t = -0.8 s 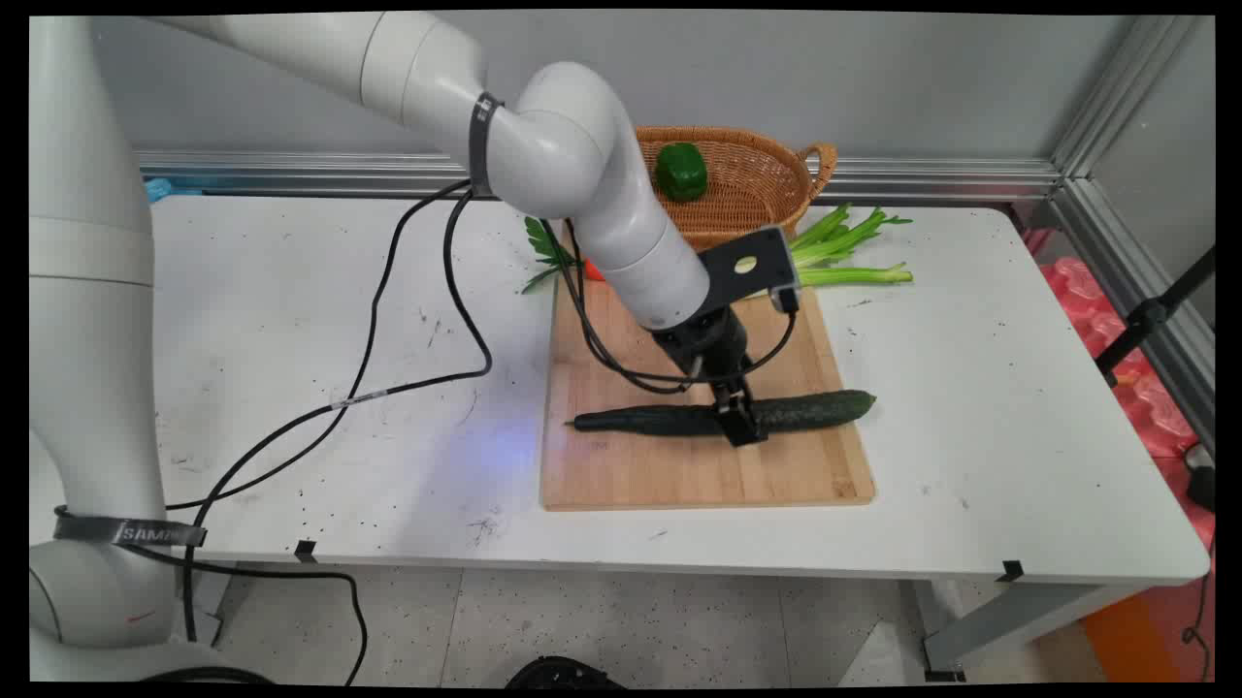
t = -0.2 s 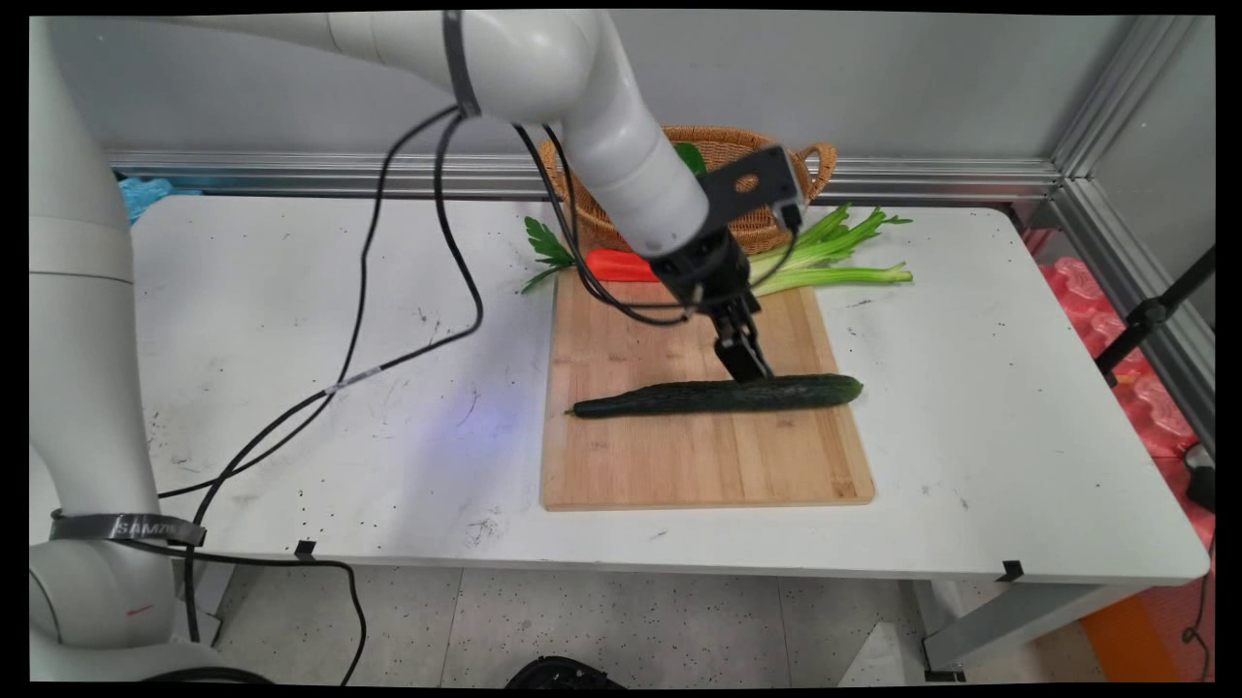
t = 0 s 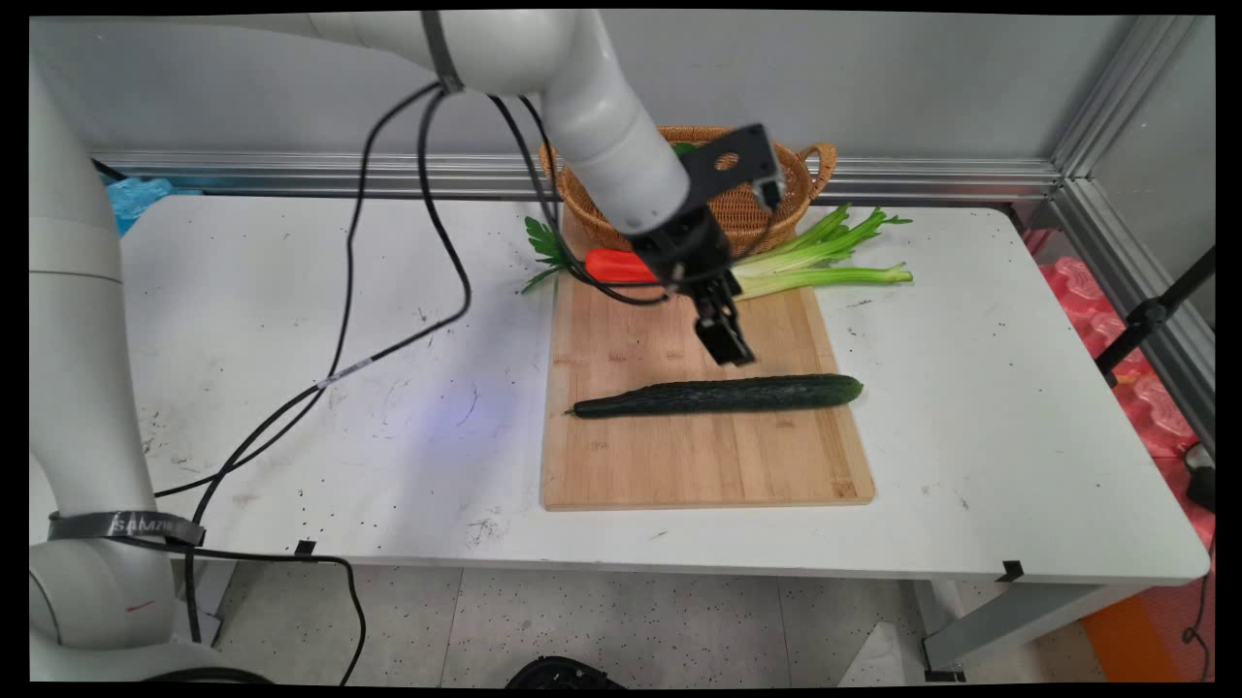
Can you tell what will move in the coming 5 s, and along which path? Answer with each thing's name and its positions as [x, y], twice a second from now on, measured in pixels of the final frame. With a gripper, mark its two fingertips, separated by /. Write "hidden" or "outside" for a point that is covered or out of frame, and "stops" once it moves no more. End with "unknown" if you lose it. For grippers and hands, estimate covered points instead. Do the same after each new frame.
yellow-brown potato: hidden hidden [621, 186] [621, 186] [621, 186] [623, 187] [628, 187] [634, 186] [640, 185] [664, 182] [706, 180]
black robot gripper: [736, 363]/[728, 337] [653, 324]/[648, 300] [586, 291]/[584, 269] [611, 241]/[608, 219] [633, 205]/[627, 185] [643, 200]/[635, 178] [646, 204]/[638, 179] [648, 206]/[640, 179] [651, 207]/[642, 180] [671, 206]/[662, 179] [708, 205]/[701, 180]

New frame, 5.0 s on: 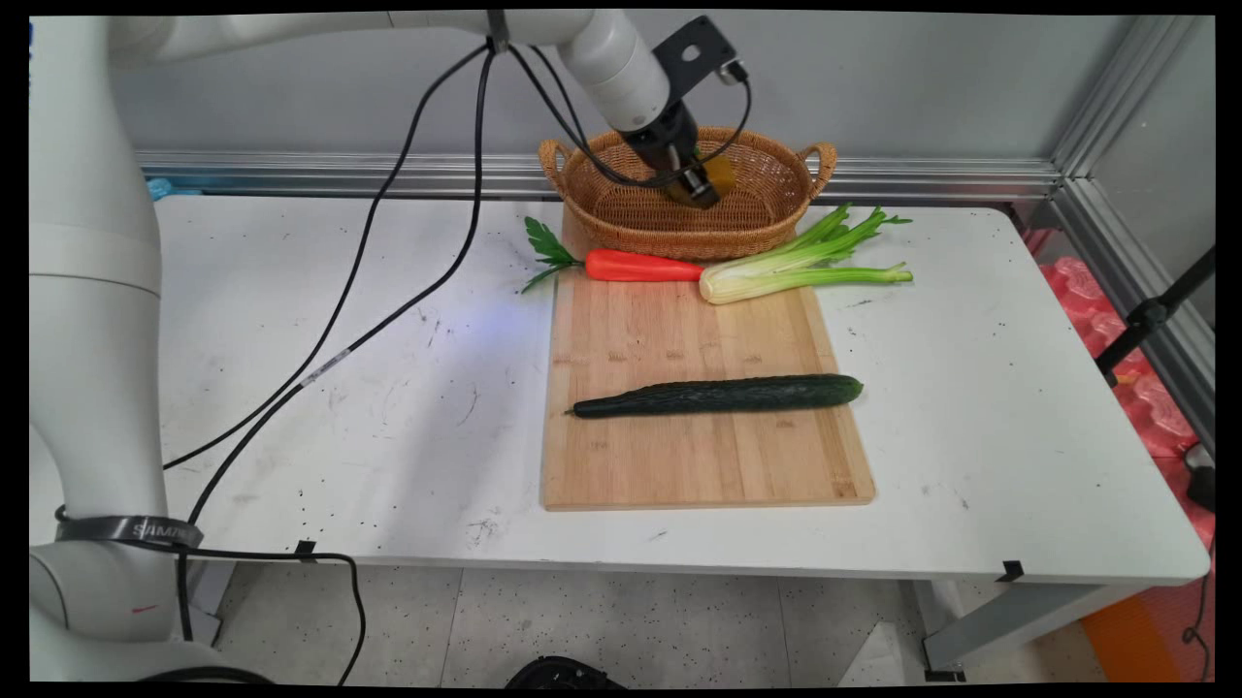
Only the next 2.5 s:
yellow-brown potato: [706, 180] [746, 205] [753, 254] [756, 285] [760, 312] [763, 322]
black robot gripper: [708, 205]/[701, 180] [743, 234]/[736, 205] [747, 285]/[741, 254] [750, 316]/[744, 284] [753, 343]/[746, 310] [755, 353]/[747, 320]

